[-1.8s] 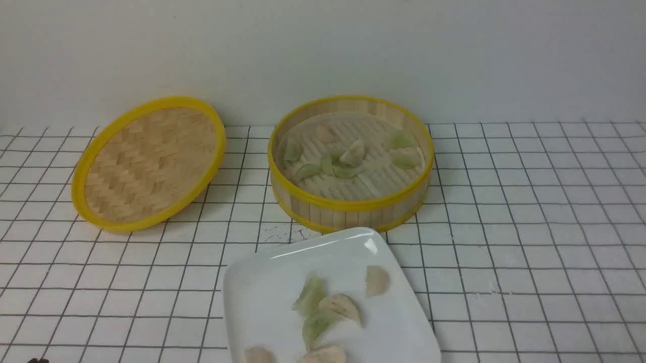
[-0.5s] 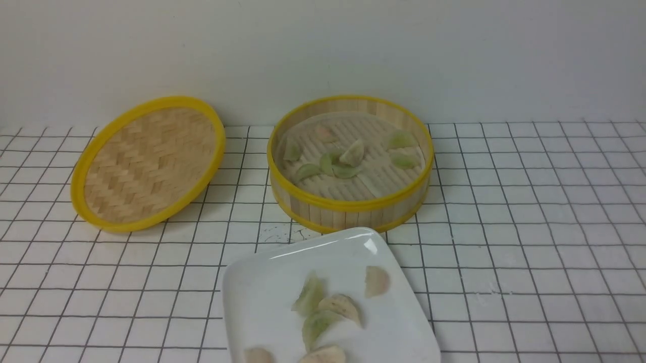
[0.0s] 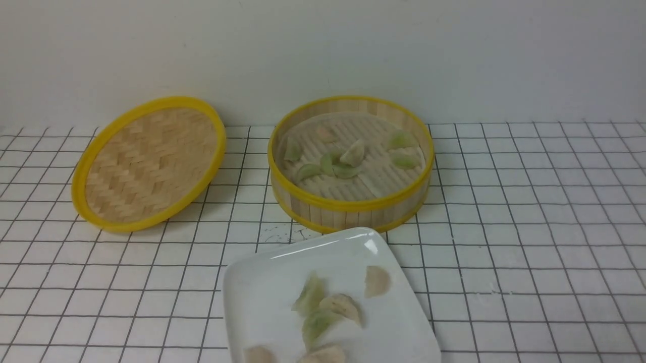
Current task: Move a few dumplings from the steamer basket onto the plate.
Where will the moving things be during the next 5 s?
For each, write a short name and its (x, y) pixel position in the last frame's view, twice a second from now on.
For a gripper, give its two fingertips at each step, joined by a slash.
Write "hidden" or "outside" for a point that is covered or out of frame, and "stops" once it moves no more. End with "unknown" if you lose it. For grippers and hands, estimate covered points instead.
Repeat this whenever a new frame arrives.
green dumpling: (307, 171) (307, 171) (307, 171) (307, 171) (307, 171) hidden hidden (260, 314) stops
robot's left gripper: outside (203, 185)/(203, 185) (306, 143)/(307, 144) (296, 160)/(314, 172) (306, 169)/(314, 174) (304, 73)/(315, 77) (257, 233)/(268, 238) (258, 286)/(287, 302) (248, 232)/(249, 233) (208, 248)/(208, 248) (201, 252)/(201, 252)
robot's right gripper: outside outside outside (639, 294)/(640, 294) (639, 294)/(640, 294) (639, 294)/(639, 294) (637, 300)/(638, 300) (628, 277)/(628, 277) (493, 133)/(494, 133) (398, 145)/(415, 137) (388, 165)/(408, 154)

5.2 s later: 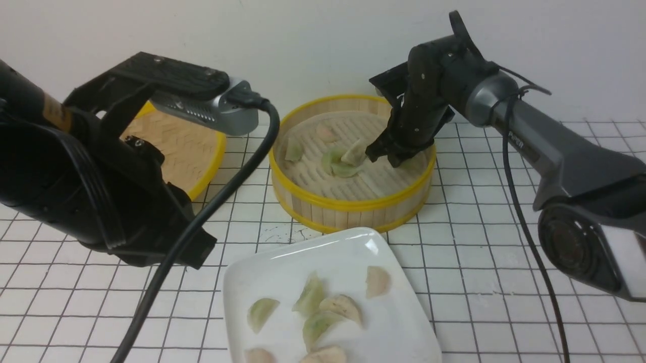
green dumpling: (406, 160) (374, 132) (363, 176) (351, 220) (342, 256) stops
green dumpling: hidden (402, 140) (402, 140) (403, 140) (404, 140) hidden (411, 144) (410, 145) (408, 147) hidden (403, 86)
robot's left gripper: (201, 252)/(201, 252) (201, 252)/(201, 252) (201, 252)/(201, 252) (198, 272)/(198, 272) stops
robot's right gripper: (395, 161)/(401, 157) (359, 126)/(368, 124) (329, 266)/(345, 255) (357, 126)/(384, 106) (376, 143)/(396, 125) (380, 140)/(400, 121) (388, 142)/(403, 129) (397, 106)/(398, 105) (395, 129)/(404, 121) (397, 155)/(412, 140) (402, 104)/(410, 100)

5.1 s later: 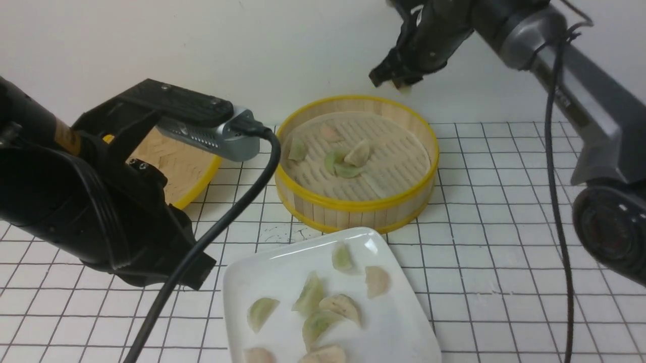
green dumpling: (403, 86) (354, 207) (384, 321) (390, 335) (388, 341) stops
robot's left gripper: (199, 273)/(199, 273) (195, 271)/(195, 271) (193, 271)/(193, 271) (175, 261)/(175, 261) (106, 190)/(106, 190) (67, 177)/(67, 177) outside outside outside stops
robot's right gripper: (399, 81)/(406, 77) (360, 204)/(369, 199) (362, 324)/(382, 312) (414, 224)/(422, 220) outside outside outside outside outside outside outside

